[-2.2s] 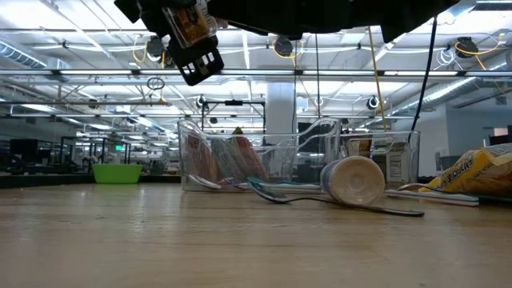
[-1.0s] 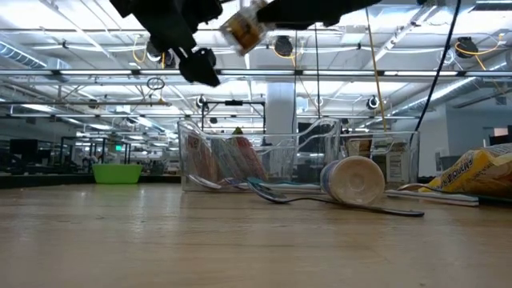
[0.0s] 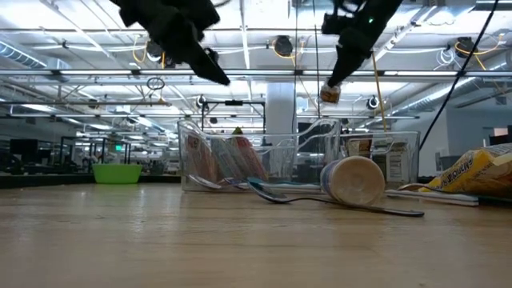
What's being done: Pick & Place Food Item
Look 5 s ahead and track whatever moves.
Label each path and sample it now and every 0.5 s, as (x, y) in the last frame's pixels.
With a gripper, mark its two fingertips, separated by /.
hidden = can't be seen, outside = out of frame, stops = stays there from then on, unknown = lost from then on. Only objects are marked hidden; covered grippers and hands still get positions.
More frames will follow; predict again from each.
small spice jar: (330, 93) (344, 136) (349, 149) hidden hidden hidden hidden hidden hidden hidden hidden
robot's left gripper: (228, 82)/(214, 68) (230, 115)/(214, 101) (228, 111)/(204, 88) (228, 111)/(204, 88) (230, 109)/(206, 87) (230, 110)/(207, 88) (223, 53)/(209, 37) (173, 38)/(155, 14) (162, 69)/(162, 46) (162, 77)/(165, 57) (159, 102)/(141, 63)
robot's right gripper: (330, 85)/(331, 86) (345, 128)/(343, 128) (350, 144)/(347, 143) (355, 163)/(352, 162) (351, 167)/(348, 166) (350, 162)/(346, 158) (326, 89)/(328, 89) (312, 38)/(316, 50) (314, 53)/(318, 70) (297, 42)/(310, 60) (274, 46)/(280, 77)

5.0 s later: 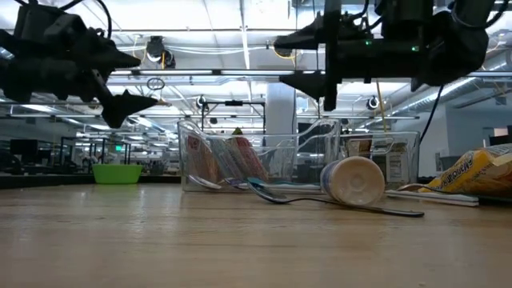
robot's left gripper: (159, 102)/(141, 63) (142, 55)/outside (110, 29)/outside (140, 49)/(103, 5) (162, 46)/(148, 16) (176, 36)/(173, 14) (187, 46)/(183, 23) (194, 68)/(190, 42) (198, 78)/(190, 50) (197, 76)/(186, 44) (197, 77)/(189, 48)
robot's right gripper: (274, 46)/(280, 77) outside/(231, 12) (153, 3)/(180, 34) (258, 34)/(263, 40) outside (456, 95)/(436, 99) outside outside outside outside outside

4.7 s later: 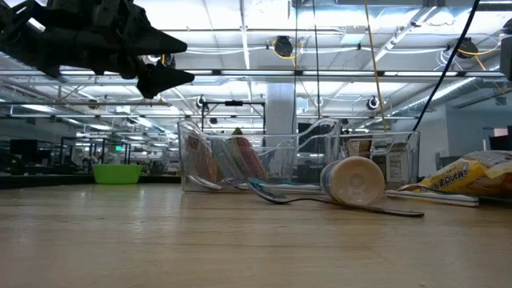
yellow ramen packet: (476, 174) (477, 173) (478, 157) (479, 138) (458, 104) (401, 71) (341, 65) (284, 43) (267, 34) stops
robot's left gripper: (197, 76)/(187, 45) (197, 77)/(189, 48) (197, 77)/(189, 48) (200, 64)/(186, 33) (221, 23)/outside (259, 21)/outside outside (275, 0)/outside (274, 6)/outside (272, 7)/outside (270, 5)/outside
robot's right gripper: outside outside outside (490, 90)/(490, 90) (463, 54)/(463, 54) (411, 37)/(411, 37) (343, 30)/(343, 30) (290, 10)/(290, 10) outside stops

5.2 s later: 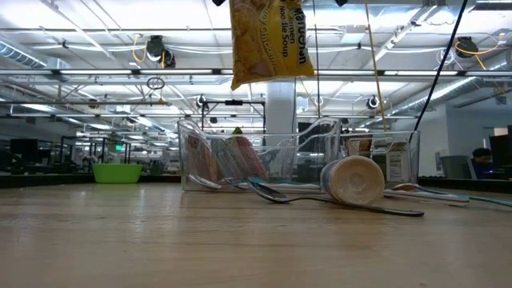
yellow ramen packet: (271, 33) (270, 34) (268, 35) (286, 50) (291, 64) (287, 70) (285, 61) (286, 65) (282, 89) (272, 108) (273, 124)
robot's left gripper: (270, 4)/(271, 1) (271, 3)/(271, 3) (270, 4)/(270, 4) (275, 15)/(275, 15) (292, 35)/(292, 35) (287, 44)/(287, 44) (284, 42)/(284, 42) (278, 37)/(278, 37) (281, 70)/(281, 70) (272, 82)/(272, 82) (272, 93)/(272, 93)
robot's right gripper: outside outside outside outside (352, 28)/(354, 35) (377, 37)/(376, 40) (378, 27)/(378, 34) (407, 14)/(399, 25) (452, 12)/(436, 23) (460, 14)/(443, 24) (464, 12)/(446, 24)

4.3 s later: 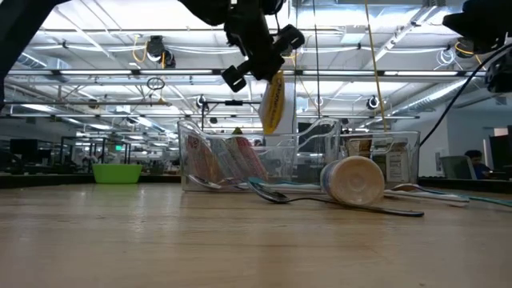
yellow ramen packet: (272, 102) (273, 118) (273, 133) (274, 146) (276, 150) (279, 154) stops
robot's left gripper: (273, 78)/(273, 78) (270, 83)/(270, 83) (274, 105)/(274, 105) (272, 119)/(272, 119) (275, 127)/(275, 127) (271, 130)/(277, 125) (265, 83)/(278, 75) outside outside (395, 26)/(418, 2) (376, 42)/(393, 26)
robot's right gripper: (464, 8)/(444, 20) (464, 12)/(446, 24) (464, 13)/(446, 24) (464, 12)/(446, 24) (464, 13)/(446, 24) (463, 14)/(446, 25) (464, 16)/(446, 26) (464, 19)/(446, 28) (456, 22)/(440, 33) (456, 19)/(440, 35) (453, 64)/(440, 83)

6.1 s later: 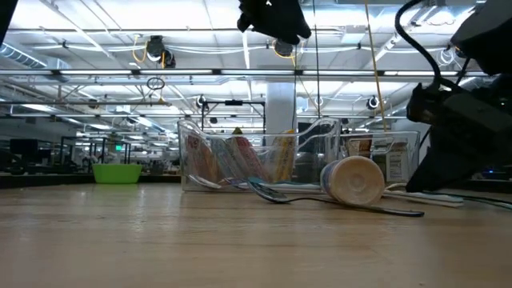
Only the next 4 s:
iridescent metal spoon: (449, 194) (443, 189) (423, 149) (399, 97) (385, 61) (380, 43) (377, 37) (374, 37) (371, 37)
white wrapped chopsticks: (421, 198) (397, 197) (388, 198) stops
robot's left gripper: (299, 41)/(310, 34) (293, 53)/(302, 48) (286, 65)/(296, 61) (300, 63)/(311, 48) (305, 57)/(317, 38) (317, 39)/(329, 17) (316, 49)/(329, 29) (323, 50)/(336, 29) (329, 39)/(330, 37)
robot's right gripper: (411, 193)/(412, 197) (407, 193)/(407, 193) (389, 144)/(389, 144) (371, 96)/(371, 96) (362, 59)/(362, 59) (360, 49)/(360, 49) (354, 43)/(354, 43) (347, 43)/(347, 43) (348, 44)/(348, 44)

